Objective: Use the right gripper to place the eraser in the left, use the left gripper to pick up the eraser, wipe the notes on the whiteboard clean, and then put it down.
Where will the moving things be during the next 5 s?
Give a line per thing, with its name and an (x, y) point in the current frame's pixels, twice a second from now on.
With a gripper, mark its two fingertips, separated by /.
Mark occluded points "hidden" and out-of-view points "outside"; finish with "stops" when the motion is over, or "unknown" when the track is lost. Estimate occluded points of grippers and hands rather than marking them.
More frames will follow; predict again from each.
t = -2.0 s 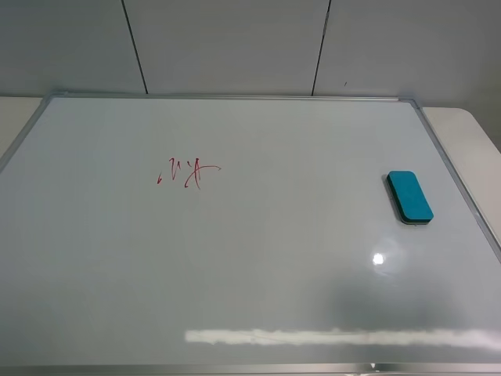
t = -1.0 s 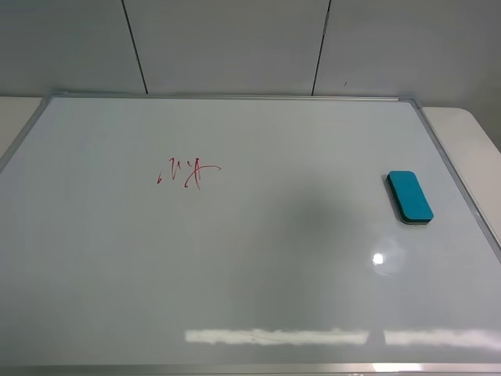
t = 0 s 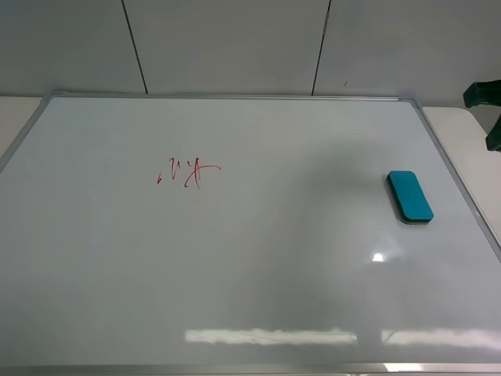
teal whiteboard eraser: (409, 197) (409, 197) (409, 197) (390, 196) (339, 202) (264, 226) (196, 237) (124, 231) (96, 232) stops
right gripper: (488, 149)/(491, 150) (439, 175)/(443, 177) (427, 187)/(431, 189) (399, 193)/(403, 195) (346, 196)/(350, 198) (270, 215)/(274, 217) (202, 226)/(206, 228) (135, 225)/(139, 227) (108, 227)/(111, 230) (121, 157)/(124, 159) (188, 75)/(191, 76)

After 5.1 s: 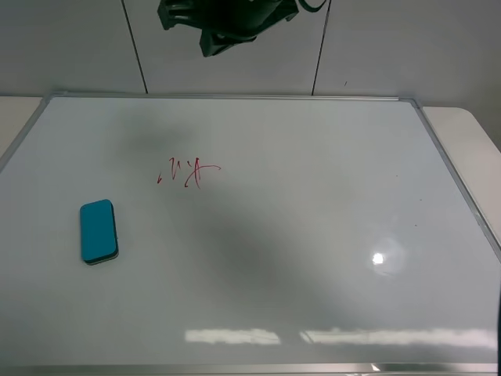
right gripper: (204, 55)/(207, 56) (340, 62)/(343, 63) (468, 67)/(470, 70) outside outside outside outside outside outside outside outside

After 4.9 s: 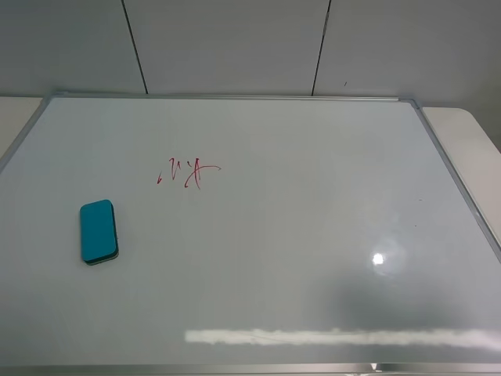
left gripper: outside outside outside outside outside (0, 205)/(48, 192) (13, 224)/(90, 210) (42, 236)/(117, 224) (59, 236)/(128, 224) (63, 237)/(130, 224) (63, 238)/(131, 225)

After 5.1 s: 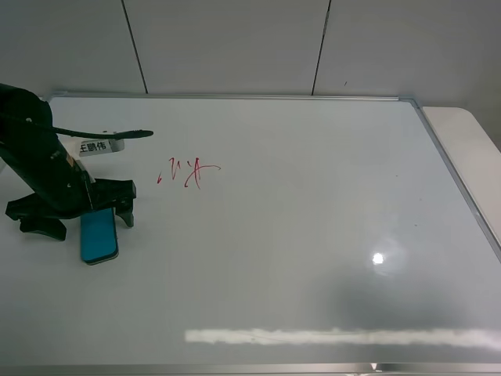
teal whiteboard eraser: (99, 232) (99, 232) (98, 233) (89, 204) (103, 171) (122, 170) (133, 176) (152, 177) (193, 194) (203, 195) (174, 175)
left gripper: (63, 238)/(131, 226) (81, 230)/(116, 224) (81, 230)/(115, 225) (73, 199)/(109, 197) (87, 168)/(121, 166) (109, 166)/(139, 166) (122, 171)/(150, 172) (140, 171)/(167, 173) (183, 186)/(210, 191) (193, 186)/(221, 192) (163, 168)/(190, 172)

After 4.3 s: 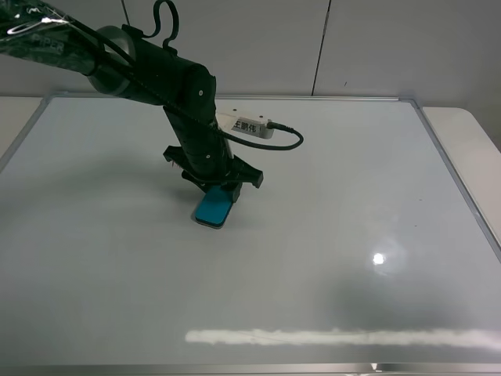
teal whiteboard eraser: (216, 204) (187, 184) (157, 164) (167, 163) (211, 187) (223, 195) (178, 172) (136, 158) (101, 184) (84, 194) (86, 191)
left gripper: (207, 193)/(234, 201) (176, 176)/(203, 181) (146, 158)/(173, 161) (156, 157)/(183, 160) (202, 177)/(228, 185) (214, 184)/(240, 193) (168, 162)/(194, 169) (124, 150)/(152, 155) (88, 178)/(119, 180) (70, 190)/(103, 190) (71, 188)/(104, 187)

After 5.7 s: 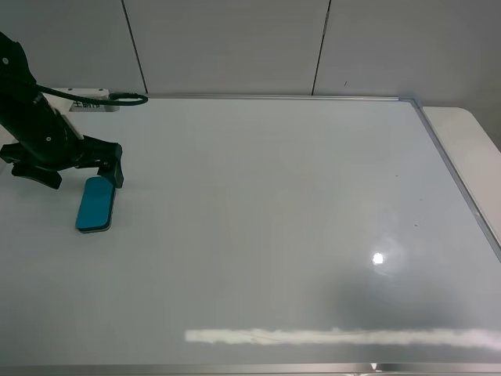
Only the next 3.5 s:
left gripper: (59, 186)/(120, 186) (38, 152)/(100, 151) (0, 121)/(47, 120) outside outside outside outside outside

